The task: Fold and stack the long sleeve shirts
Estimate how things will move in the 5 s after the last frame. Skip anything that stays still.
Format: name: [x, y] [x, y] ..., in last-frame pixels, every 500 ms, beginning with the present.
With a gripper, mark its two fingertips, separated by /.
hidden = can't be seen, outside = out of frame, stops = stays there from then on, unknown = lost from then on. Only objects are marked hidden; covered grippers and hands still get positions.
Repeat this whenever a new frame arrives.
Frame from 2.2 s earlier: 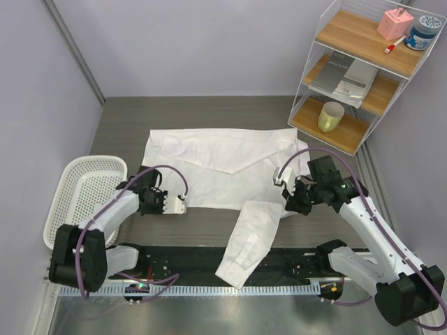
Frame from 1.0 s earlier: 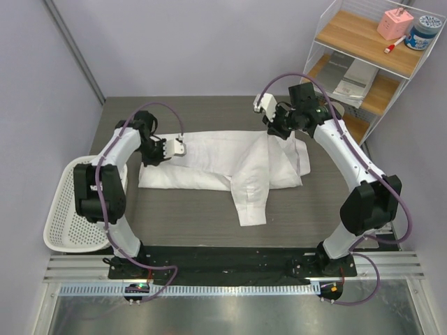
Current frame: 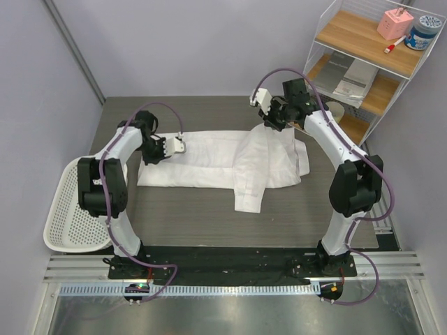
white long sleeve shirt: [227, 162] [226, 162] [225, 162] [225, 162] [224, 164] [224, 170] [223, 175] stops
robot's left gripper: [157, 164]/[157, 164] [157, 165]/[157, 165] [152, 163]/[155, 169] [156, 159]/[161, 166] [157, 172]/[160, 176] [156, 184]/[158, 188] [156, 156]/[165, 164] [150, 149]/[166, 159] [145, 150]/[163, 158] stops
robot's right gripper: [265, 124]/[265, 124] [264, 126]/[264, 126] [259, 136]/[267, 124] [275, 172]/[283, 163] [282, 181]/[286, 177] [284, 196]/[289, 192] [268, 191]/[274, 180] [244, 224]/[248, 213] [237, 219]/[237, 219] [221, 208]/[221, 207] [221, 225]/[227, 213]

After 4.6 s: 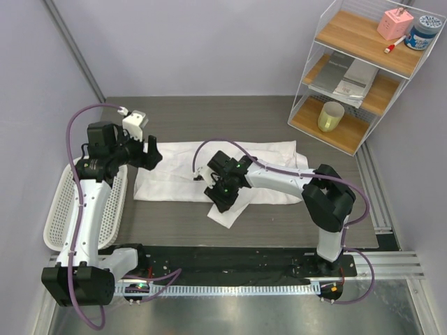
white long sleeve shirt: [221, 174] [221, 174] [221, 174] [221, 172] [221, 172] [221, 172] [221, 172] [221, 172] [212, 166] [201, 158] [202, 157]
robot's left gripper: [144, 149]/[162, 156] [144, 149]/[162, 156] [144, 150]/[162, 156] [142, 150]/[159, 153] [140, 158]/[157, 158] [144, 166]/[159, 166] [163, 166]/[174, 169] [162, 173]/[172, 178] [153, 190]/[163, 197] [154, 196]/[165, 204] [161, 194]/[166, 206]
robot's right gripper: [221, 213]/[223, 208] [223, 221]/[226, 215] [217, 202]/[217, 202] [197, 167]/[197, 167] [188, 171]/[188, 171] [173, 167]/[178, 165] [228, 160]/[235, 157] [276, 188]/[284, 185] [270, 177]/[277, 173] [250, 135]/[255, 131] [248, 133]/[259, 124]

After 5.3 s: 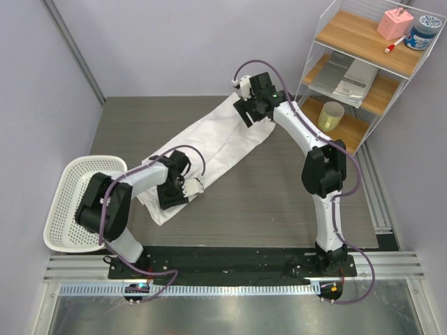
white long sleeve shirt: [206, 158] [225, 174] [228, 177] [226, 170] [225, 167] [225, 167] [225, 167] [224, 169] [225, 174] [226, 179] [226, 173]
robot's left gripper: [164, 200]/[166, 210] [234, 226]/[234, 239] [199, 188]/[206, 198] [197, 200]/[203, 208] [202, 164]/[213, 186] [190, 205]/[185, 231] [191, 225]/[181, 246] [196, 234]/[190, 246] [200, 231]/[200, 231] [200, 236]/[200, 237] [199, 223]/[199, 223]
robot's right gripper: [246, 123]/[260, 112] [260, 134]/[274, 126] [255, 150]/[259, 148] [245, 137]/[250, 134] [241, 125]/[256, 109] [265, 223]/[261, 198] [263, 238]/[257, 227] [254, 230]/[251, 223] [256, 228]/[256, 227] [253, 237]/[253, 237] [255, 220]/[255, 220]

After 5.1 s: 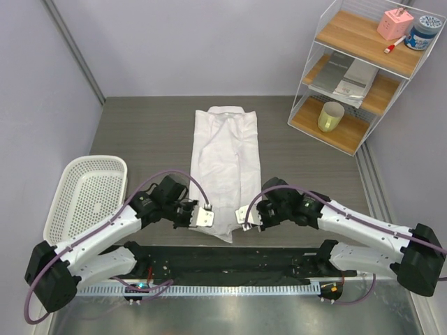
white long sleeve shirt: [226, 172] [226, 159] [226, 145] [226, 146] [225, 144] [224, 145] [224, 146] [224, 147] [225, 154] [226, 157] [226, 158]
robot's left gripper: [199, 222]/[199, 222] [206, 177]/[206, 177] [202, 145]/[202, 146] [204, 148]/[204, 149] [192, 131]/[199, 143] [186, 162]/[198, 167] [189, 176]/[199, 178] [191, 178]/[198, 178] [194, 188]/[194, 188] [187, 176]/[194, 178] [202, 157]/[206, 166]
robot's right gripper: [255, 219]/[255, 218] [252, 175]/[252, 175] [246, 144]/[246, 143] [249, 154]/[249, 150] [256, 137]/[265, 121] [249, 170]/[262, 166] [247, 176]/[257, 175] [246, 182]/[255, 181] [252, 191]/[252, 191] [252, 181]/[260, 180] [249, 169]/[259, 167]

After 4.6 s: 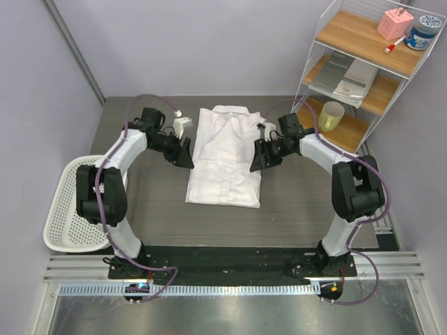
robot's left gripper: [188, 162]/[195, 167] [204, 159]/[208, 168] [207, 162]/[209, 171] [209, 165]/[209, 166] [209, 150]/[210, 150] [209, 150]/[209, 151] [202, 140]/[210, 150] [204, 168]/[215, 170] [213, 185]/[223, 180] [206, 193]/[212, 187] [202, 191]/[210, 185]
robot's right gripper: [250, 171]/[258, 169] [249, 169]/[259, 167] [249, 169]/[253, 168] [248, 165]/[248, 165] [248, 146]/[248, 146] [249, 151]/[249, 151] [245, 142]/[259, 137] [231, 164]/[243, 168] [223, 179]/[233, 185] [234, 185]/[243, 192] [213, 192]/[222, 193]

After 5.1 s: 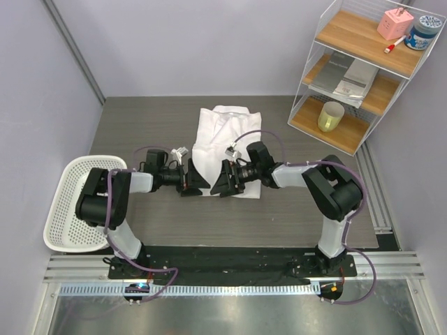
white long sleeve shirt: [226, 153] [226, 152] [227, 152] [227, 151] [228, 153] [228, 155] [228, 156] [229, 156] [229, 156] [230, 168] [230, 199]
robot's left gripper: [202, 193]/[210, 186] [196, 195]/[202, 184] [199, 153]/[208, 150] [200, 147]/[207, 138] [196, 146]/[205, 140] [207, 157]/[217, 151] [195, 156]/[210, 160] [208, 192]/[210, 214] [223, 193]/[222, 201] [219, 206]/[219, 206] [221, 239]/[221, 239]
robot's right gripper: [212, 192]/[220, 195] [220, 198]/[228, 203] [234, 162]/[241, 165] [242, 150]/[248, 157] [246, 147]/[254, 151] [247, 150]/[255, 155] [251, 152]/[261, 154] [233, 155]/[237, 153] [232, 162]/[236, 160] [232, 169]/[238, 166] [234, 139]/[240, 134]

